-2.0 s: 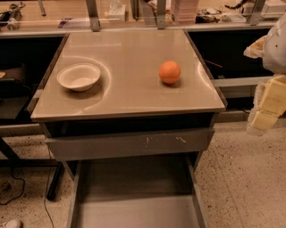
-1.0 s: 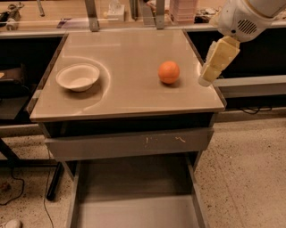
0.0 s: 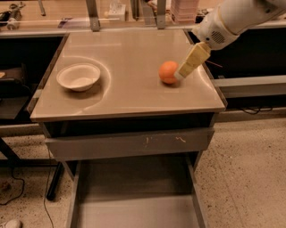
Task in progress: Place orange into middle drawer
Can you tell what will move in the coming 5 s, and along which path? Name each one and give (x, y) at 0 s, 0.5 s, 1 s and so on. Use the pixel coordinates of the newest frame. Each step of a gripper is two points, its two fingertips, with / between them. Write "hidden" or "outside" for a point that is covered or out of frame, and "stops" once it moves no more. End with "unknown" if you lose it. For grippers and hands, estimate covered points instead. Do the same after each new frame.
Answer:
orange: (170, 73) (170, 73) (170, 73) (170, 73) (170, 73) (170, 73) (170, 72) (170, 71) (170, 71) (173, 72) (183, 75)
robot gripper with yellow fingers: (178, 77)/(193, 31) (172, 77)/(188, 39) (167, 80)/(182, 46) (166, 80)/(181, 49) (165, 83)/(178, 54) (165, 84)/(178, 56) (165, 83)/(175, 61) (165, 81)/(172, 65) (165, 81)/(172, 65) (168, 83)/(174, 66) (177, 86)/(183, 68)

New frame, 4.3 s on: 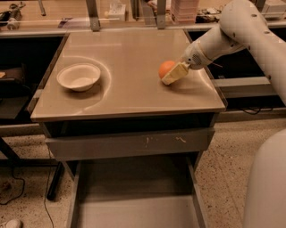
orange: (169, 72) (179, 74) (184, 83) (188, 96) (196, 112) (198, 131) (198, 144) (193, 154) (185, 165) (177, 176) (172, 182)
robot gripper with yellow fingers: (164, 82)/(171, 65) (174, 85)/(180, 67) (178, 95)/(184, 76) (182, 109)/(188, 89) (188, 126)/(194, 104) (189, 145)/(197, 123) (188, 158)/(196, 137) (183, 168)/(191, 147) (175, 178)/(183, 159) (168, 188)/(174, 170) (163, 193)/(169, 176)

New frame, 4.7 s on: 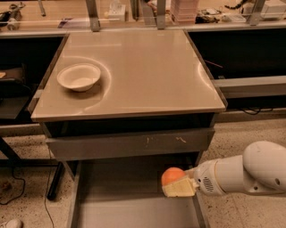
orange: (174, 179) (170, 183) (167, 187) (162, 190) (160, 193) (160, 195) (154, 197) (147, 198) (141, 198) (138, 199) (135, 199)
robot gripper with yellow fingers: (165, 191)/(172, 174) (161, 194)/(168, 178) (158, 196)/(164, 181) (154, 198)/(159, 185) (152, 198)/(157, 187) (152, 199)/(157, 189) (147, 201)/(152, 191) (141, 202)/(145, 193) (134, 201)/(138, 192) (131, 202)/(135, 193) (129, 202)/(132, 194)

